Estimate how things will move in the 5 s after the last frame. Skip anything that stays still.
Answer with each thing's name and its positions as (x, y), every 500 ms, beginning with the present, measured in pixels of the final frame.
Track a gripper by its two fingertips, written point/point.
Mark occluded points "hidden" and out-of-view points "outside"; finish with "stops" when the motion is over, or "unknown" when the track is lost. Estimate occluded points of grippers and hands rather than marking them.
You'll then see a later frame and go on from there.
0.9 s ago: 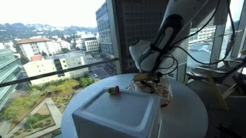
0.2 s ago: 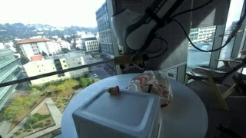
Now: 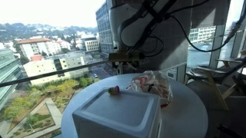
small yellow tub with purple lid: (114, 90) (114, 90) (114, 90) (114, 90) (114, 90) (120, 86) (137, 78) (151, 83) (153, 87) hidden hidden
gripper: (134, 72)/(120, 73) (124, 78)/(110, 76) (125, 85)/(110, 84) (121, 88)/(107, 87) (119, 91)/(109, 91) (121, 88)/(112, 88) (142, 77)/(133, 78) (157, 84)/(149, 84) (157, 88)/(149, 88) (158, 85)/(146, 84) (147, 81)/(134, 80)

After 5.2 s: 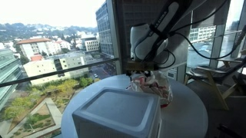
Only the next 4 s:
white and red plastic bag: (151, 89) (151, 89) (151, 89) (151, 90) (151, 88) (149, 81) (148, 77) (147, 78) (146, 80)
gripper: (145, 81)/(132, 80) (143, 86)/(130, 87) (147, 89)/(134, 92) (144, 93)/(138, 95) (141, 90)/(140, 90) (136, 70)/(136, 70) (137, 66)/(137, 66) (141, 75)/(138, 76) (142, 69)/(131, 70)

